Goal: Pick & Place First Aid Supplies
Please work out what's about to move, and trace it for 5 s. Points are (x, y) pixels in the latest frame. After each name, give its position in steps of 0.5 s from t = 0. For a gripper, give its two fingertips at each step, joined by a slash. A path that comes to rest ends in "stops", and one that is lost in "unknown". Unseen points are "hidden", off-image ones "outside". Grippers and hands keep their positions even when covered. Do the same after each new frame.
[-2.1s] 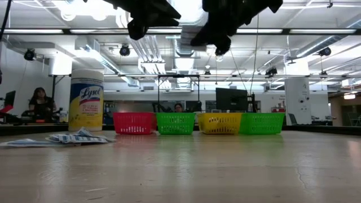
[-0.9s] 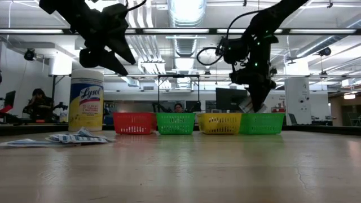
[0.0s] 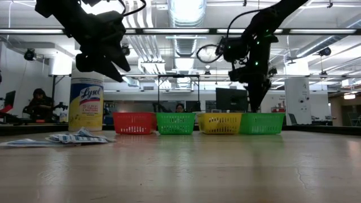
striped bandage packet: (92, 135) (92, 135) (92, 135) (92, 135) (93, 128) (95, 122) (96, 116) (137, 34) hidden hidden hidden
robot's left gripper: (122, 79)/(129, 70) (110, 85)/(114, 75) (92, 99)/(85, 88) (82, 119)/(71, 109) (90, 129)/(81, 125) (91, 143)/(85, 144) (96, 119)/(96, 119) (149, 8)/(149, 8) outside outside outside
robot's right gripper: (254, 111)/(255, 111) (250, 65)/(251, 68) (257, 24)/(257, 31) (261, 41)/(260, 46) (266, 42)/(265, 47) (265, 39)/(264, 44) (265, 39)/(265, 44) (260, 37)/(260, 41) (241, 17)/(239, 20) outside/(218, 4) outside

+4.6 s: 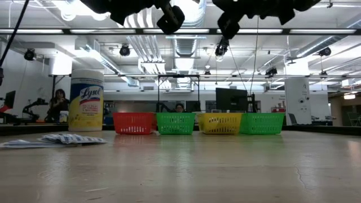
striped bandage packet: hidden hidden hidden hidden hidden (200, 20) (219, 54) (238, 72) (248, 94) (251, 110) hidden
robot's left gripper: outside outside outside outside outside outside (158, 9)/outside (154, 21)/(153, 8) (142, 31)/(141, 18) (138, 38)/(137, 25) (138, 39)/(137, 26)
robot's right gripper: outside/(213, 1) outside outside outside outside (200, 18)/(200, 18) (216, 58)/(216, 58) (248, 72)/(248, 72) (254, 93)/(254, 93) (258, 111)/(258, 111) (259, 117)/(259, 117)

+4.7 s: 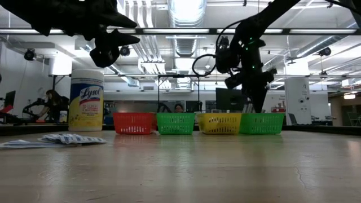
striped bandage packet: (65, 138) (65, 138) (65, 138) (65, 138) (65, 138) (65, 138) (65, 138) (65, 138) (65, 138) (67, 138) (77, 139)
robot's left gripper: (138, 38)/(137, 25) (138, 39)/(137, 26) (138, 39)/(136, 26) (138, 39)/(136, 26) (116, 65)/(114, 52) (77, 98)/(76, 88) (67, 117)/(69, 109) (66, 131)/(68, 126) (62, 114)/(51, 110) (61, 122)/(44, 122) (69, 141)/(53, 144)
robot's right gripper: (259, 114)/(259, 114) (260, 120)/(260, 120) (263, 118)/(261, 118) (247, 101)/(246, 100) (241, 59)/(241, 63) (244, 14)/(242, 19) (254, 15)/(252, 20) (259, 17)/(257, 21) (265, 16)/(263, 21) stops

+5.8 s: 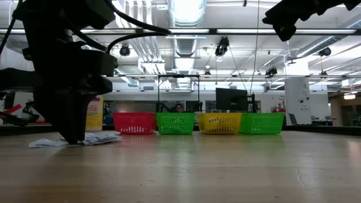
striped bandage packet: (96, 138) (89, 127) (115, 73) (164, 10) hidden hidden hidden hidden hidden hidden hidden
robot's left gripper: (77, 144)/(73, 145) (77, 134)/(77, 134) (105, 78)/(105, 78) outside outside outside outside outside outside outside outside
robot's right gripper: (265, 16)/(263, 21) (265, 16)/(263, 20) (263, 19)/(261, 24) (240, 16)/(236, 22) outside outside outside outside outside outside (181, 8)/(181, 8)

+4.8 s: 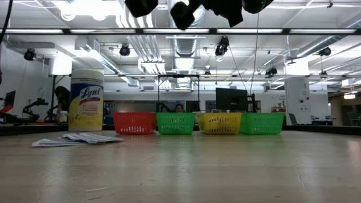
striped bandage packet: hidden (213, 74) (245, 98) hidden hidden hidden hidden hidden hidden hidden hidden
striped bandage packet: (100, 138) (100, 138) (100, 138) (100, 138) (100, 138) (100, 138) (100, 138) (100, 138) (100, 137) (100, 136) (89, 136)
robot's left gripper: outside (119, 36)/(116, 21) (109, 78)/(107, 65) (106, 89)/(104, 77) (105, 90)/(104, 78) (96, 101)/(93, 90) (92, 106)/(88, 97) (90, 127)/(97, 119) (88, 135)/(97, 130) (78, 154)/(86, 153) (60, 156)/(63, 157)
robot's right gripper: outside (211, 71)/(211, 71) (243, 96)/(243, 96) (252, 110)/(252, 110) (253, 110)/(254, 110) (256, 79)/(257, 80) (259, 38)/(259, 41) (255, 41)/(255, 44) (254, 35)/(254, 38) (253, 33)/(253, 37) (251, 32)/(251, 35)

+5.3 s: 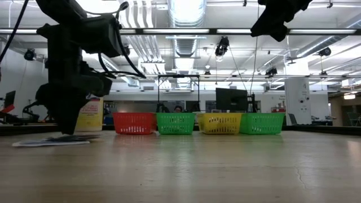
striped bandage packet: (78, 136) (81, 129) (107, 104) (137, 77) (147, 69) (148, 69) (152, 66) (158, 64) (164, 64) (170, 66) (173, 68)
robot's left gripper: (61, 146)/(61, 146) (67, 130)/(67, 130) (99, 107)/(99, 107) (138, 77)/(138, 77) (144, 71)/(144, 71) (144, 70)/(144, 70) (147, 69)/(147, 69) (157, 61)/(157, 61) (159, 59)/(159, 59) (159, 58)/(159, 58) (154, 55)/(158, 50)
robot's right gripper: (251, 32)/(251, 35) (251, 32)/(251, 35) (251, 31)/(251, 35) (239, 29)/(238, 36) (205, 38)/(203, 55) (174, 39)/(171, 60) (167, 43)/(166, 64) (166, 46)/(165, 64) (165, 58)/(165, 59) (166, 59)/(166, 59) (170, 63)/(170, 63)

